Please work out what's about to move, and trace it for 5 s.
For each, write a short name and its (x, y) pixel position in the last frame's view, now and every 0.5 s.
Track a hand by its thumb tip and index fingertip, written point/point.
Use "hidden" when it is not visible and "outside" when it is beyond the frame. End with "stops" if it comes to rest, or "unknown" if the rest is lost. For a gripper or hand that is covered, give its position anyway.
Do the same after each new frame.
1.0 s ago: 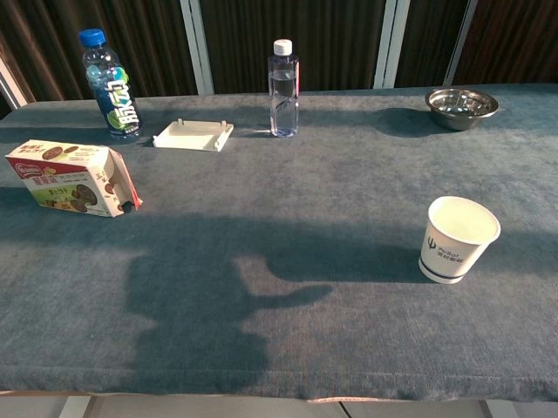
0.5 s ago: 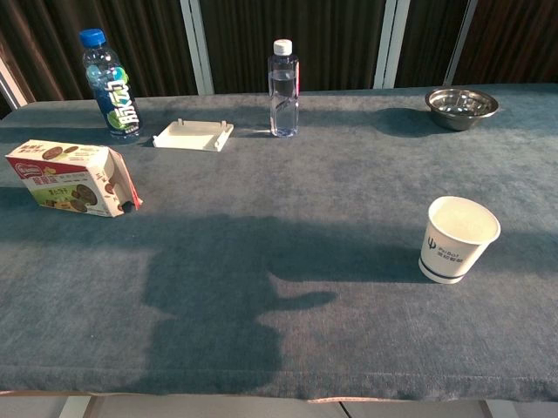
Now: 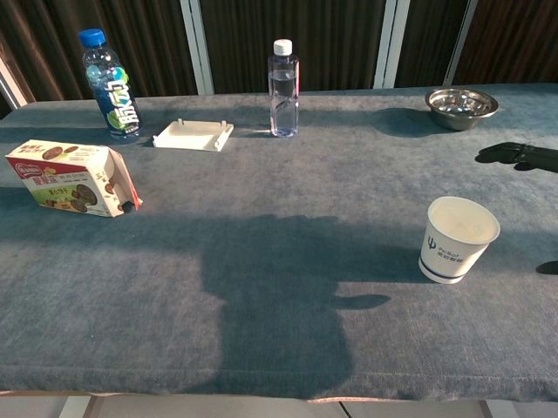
white paper cup: (456, 239) (456, 239) (461, 237) (485, 196) (511, 177) (485, 207) (464, 192) (460, 185) (458, 182) (464, 175) (463, 163)
five-fingered robot hand: (537, 269)/(476, 159) (473, 277)/(422, 187) (441, 253)/(432, 217) (457, 221)/(450, 183) (508, 206)/(485, 172) (490, 233)/(447, 194) (480, 234)/(420, 155) (506, 207)/(465, 134) (480, 209)/(454, 162) (480, 195)/(458, 159) (485, 169)/(454, 154)

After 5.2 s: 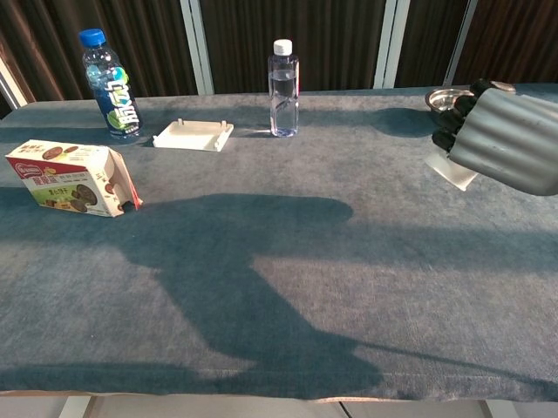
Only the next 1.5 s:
white paper cup: (463, 158) (456, 190) (452, 203) (452, 203)
five-fingered robot hand: (487, 159)/(452, 152) (478, 193)/(436, 192) (494, 205)/(409, 172) (518, 200)/(421, 133)

